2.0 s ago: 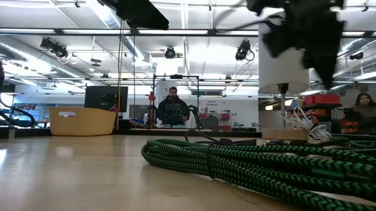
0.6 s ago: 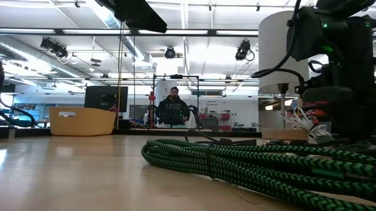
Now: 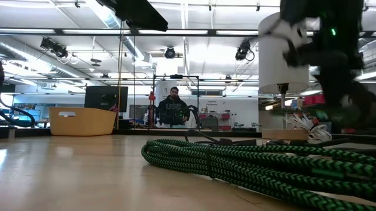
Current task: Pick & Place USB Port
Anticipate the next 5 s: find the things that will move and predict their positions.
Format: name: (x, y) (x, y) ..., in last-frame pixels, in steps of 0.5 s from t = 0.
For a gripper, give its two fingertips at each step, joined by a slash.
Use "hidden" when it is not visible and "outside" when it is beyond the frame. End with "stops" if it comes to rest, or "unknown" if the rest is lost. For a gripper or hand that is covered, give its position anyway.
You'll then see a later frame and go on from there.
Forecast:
green braided cable: (338, 115) (257, 44) (205, 2) (194, 3) (183, 14) (149, 48) (108, 81) hidden hidden hidden hidden
robot's left gripper: (167, 30)/(167, 26) (177, 7)/(178, 1) outside outside outside (152, 37)/(153, 37) (112, 74)/(113, 74) (99, 95)/(100, 95) (94, 102)/(101, 104) (125, 64)/(131, 61) outside
robot's right gripper: (330, 111)/(331, 111) (219, 8)/(219, 9) outside outside outside outside/(196, 4) stops

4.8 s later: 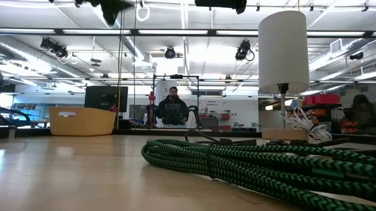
black cable: (305, 144) (305, 144) (305, 144) (305, 144) (305, 144) (302, 143) (275, 82) (242, 5) hidden hidden hidden
robot's left gripper: (134, 7)/outside outside (172, 2)/outside outside outside outside outside outside outside outside outside
robot's right gripper: outside/(196, 4) outside/(196, 3) outside/(197, 6) (261, 45)/(263, 60) (302, 129)/(307, 135) (306, 161)/(309, 161) (312, 118)/(312, 118) (235, 10)/(235, 10) outside outside outside

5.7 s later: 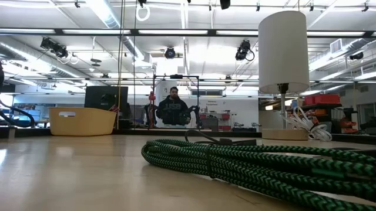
black cable: (189, 1) hidden (167, 7) (68, 23) hidden hidden hidden hidden hidden hidden hidden
robot's left gripper: outside outside outside (69, 23)/(69, 23) outside outside outside outside (122, 23)/(121, 17) (177, 1)/outside outside
robot's right gripper: outside outside outside outside/(185, 2) outside/(185, 4) outside/(185, 5) outside/(185, 5) outside/(185, 5) outside/(185, 5) outside/(185, 4) (193, 19)/(197, 32)

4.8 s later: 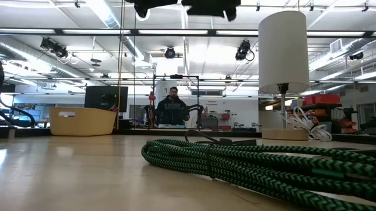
short black USB cable: (221, 140) (223, 140) (225, 141) (225, 141) (234, 128) (228, 27) hidden (197, 1) (197, 1) (196, 1) (184, 8)
robot's left gripper: (177, 0)/outside (177, 2)/outside (177, 2)/outside (177, 1)/outside (177, 1)/outside outside outside outside outside outside outside
robot's right gripper: (182, 4)/(187, 13) (217, 44)/(219, 61) (218, 126)/(222, 129) (228, 149)/(230, 149) (233, 148)/(233, 148) (215, 18)/(215, 19) outside outside outside outside outside

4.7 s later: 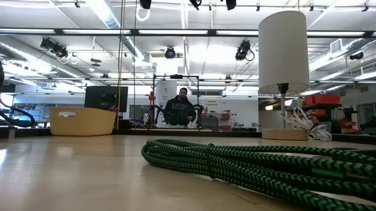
short black USB cable: (196, 1) (177, 13) (70, 11) hidden hidden hidden hidden hidden hidden hidden hidden
robot's left gripper: outside outside (98, 10)/(98, 9) outside outside outside outside outside outside outside outside
robot's right gripper: outside outside (188, 3)/(194, 7) (188, 3)/(193, 7) (188, 2)/(193, 5) outside/(193, 3) outside/(193, 3) outside/(193, 3) outside/(193, 3) outside/(188, 4) (270, 8)/(266, 33)

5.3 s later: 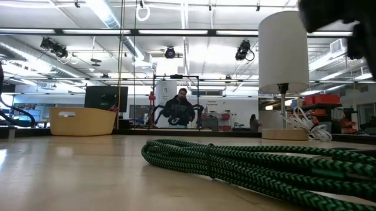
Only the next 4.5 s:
dark bundled cable: hidden hidden hidden hidden (231, 3) hidden hidden (193, 1) (186, 2) (121, 14)
robot's right gripper: outside outside outside (357, 84)/(357, 84) outside outside outside outside outside outside

